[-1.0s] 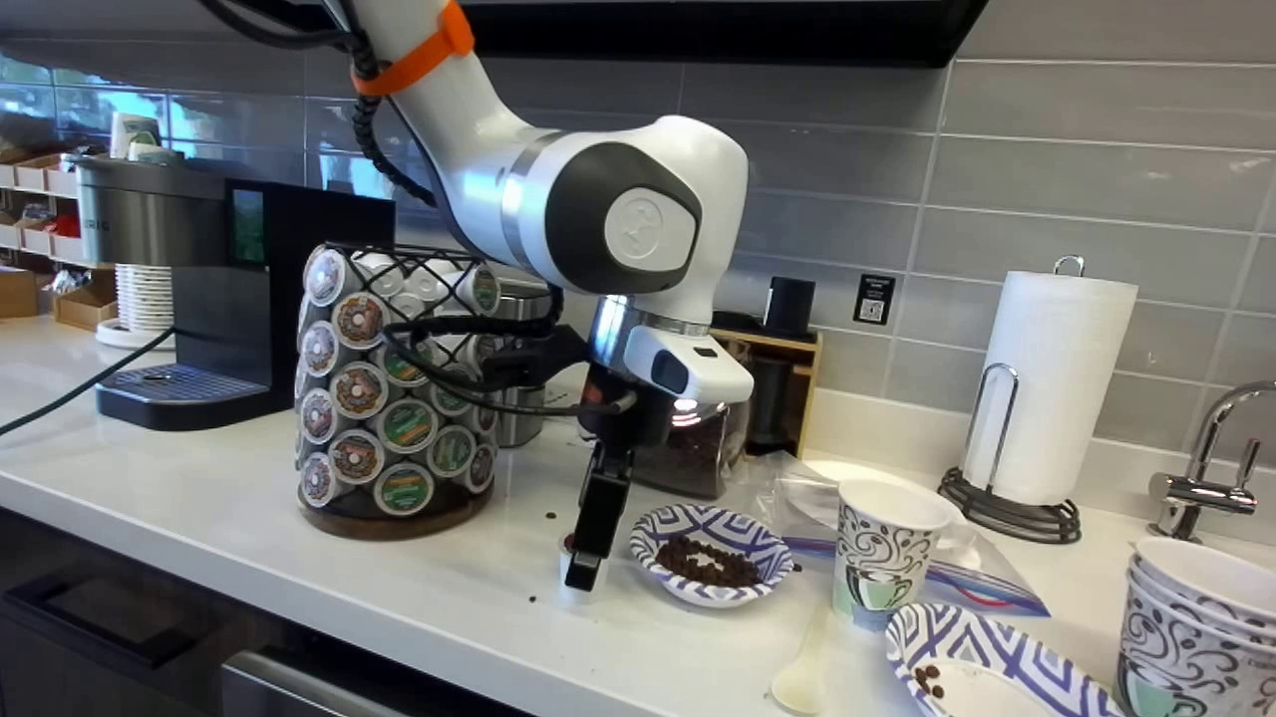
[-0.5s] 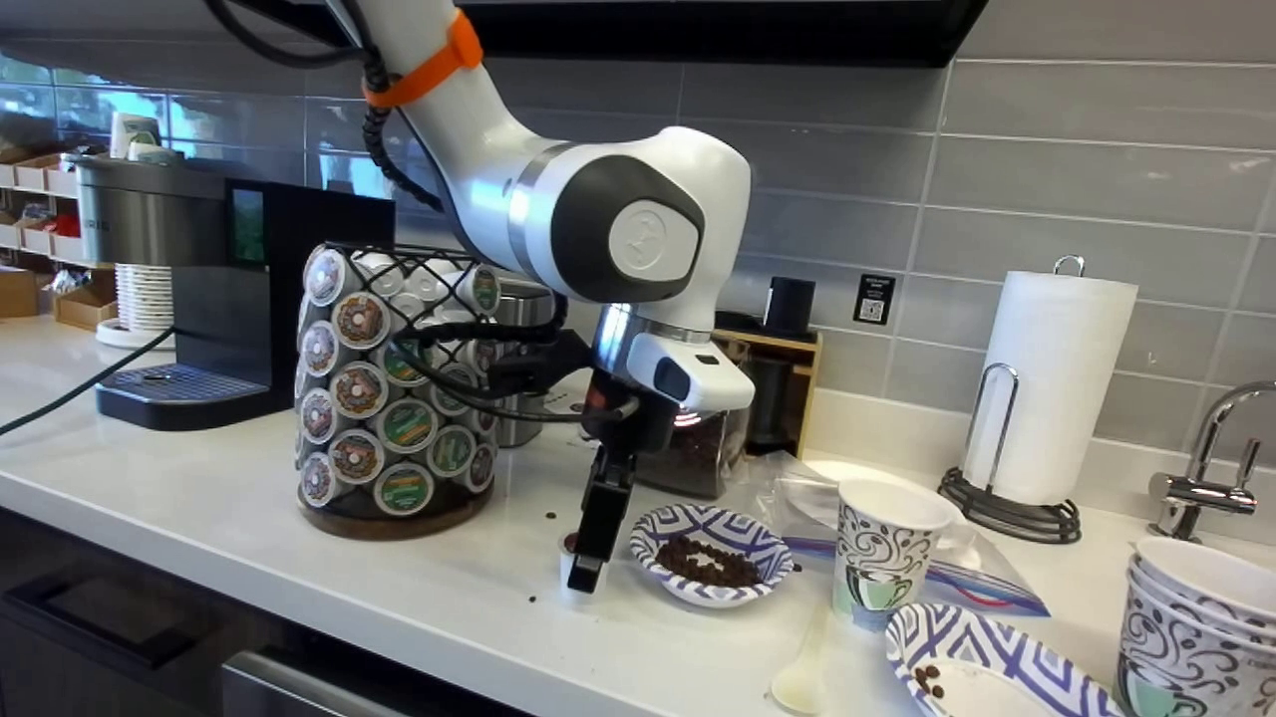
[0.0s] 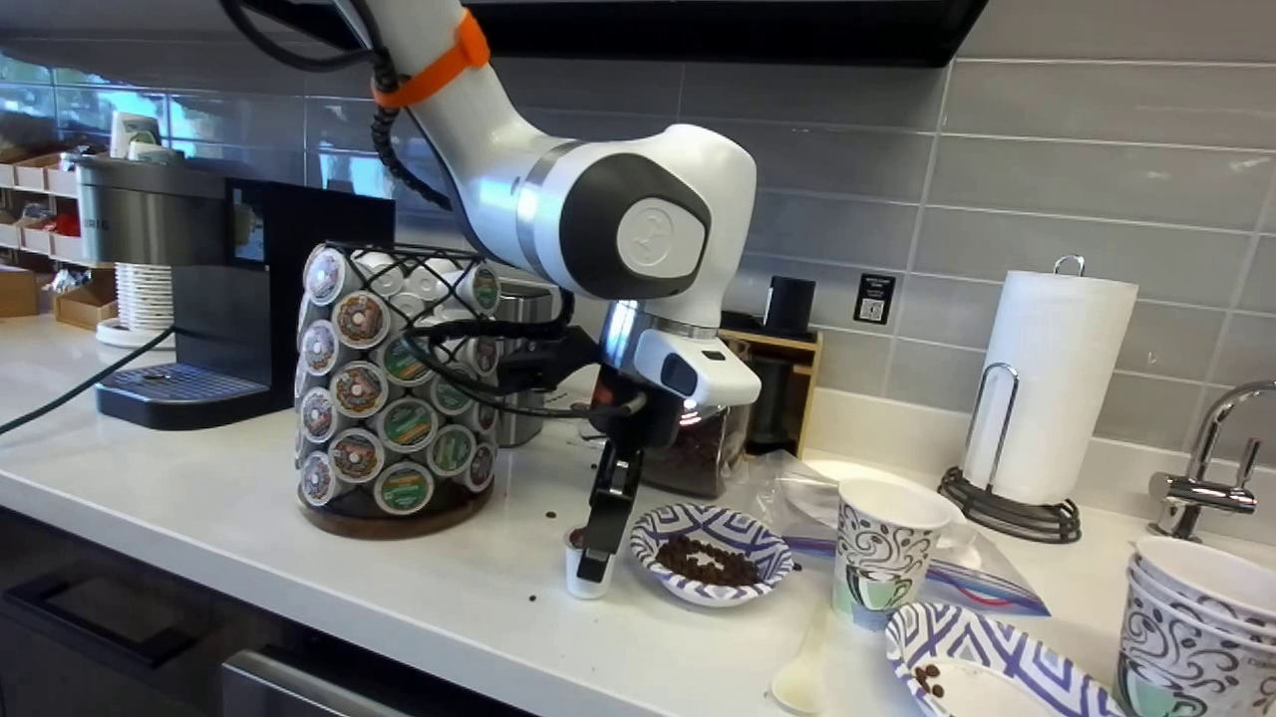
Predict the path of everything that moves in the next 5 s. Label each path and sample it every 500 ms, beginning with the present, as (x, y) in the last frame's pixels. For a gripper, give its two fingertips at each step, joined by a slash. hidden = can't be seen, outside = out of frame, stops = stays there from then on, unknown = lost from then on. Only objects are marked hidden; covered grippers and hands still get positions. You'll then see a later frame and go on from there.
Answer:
white coffee pod with dark red lid: (586, 564) (587, 564) (581, 547) (552, 485) (524, 423) (496, 356) (481, 317) stops
gripper: (591, 576)/(598, 544) (593, 578)/(602, 532) (596, 570)/(602, 538) (588, 551)/(597, 520) (537, 458)/(558, 426) (486, 371)/(520, 345) (465, 330)/(504, 308) (453, 346)/(492, 325) (457, 343)/(495, 324) (462, 341)/(499, 325) (458, 332)/(496, 318)

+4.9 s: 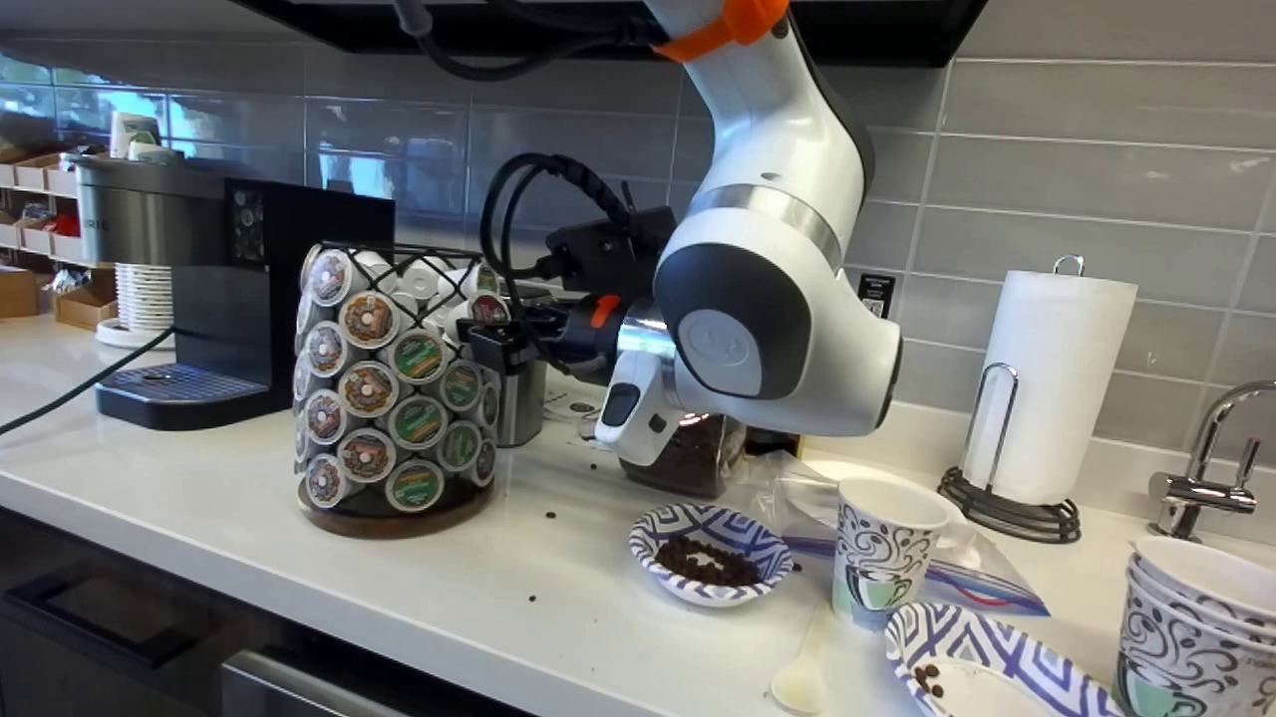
white coffee pod with dark red lid: (476, 319) (469, 315) (451, 319) (449, 318) (451, 316) (456, 316) (465, 318) stops
gripper: (458, 333)/(496, 319) (448, 327)/(488, 314) (425, 334)/(465, 322) (427, 333)/(467, 322) (428, 329)/(468, 320) (428, 326)/(468, 318) (418, 332)/(487, 318) (434, 342)/(503, 328) (451, 354)/(519, 336) (460, 345)/(522, 321) (481, 311)/(524, 281)

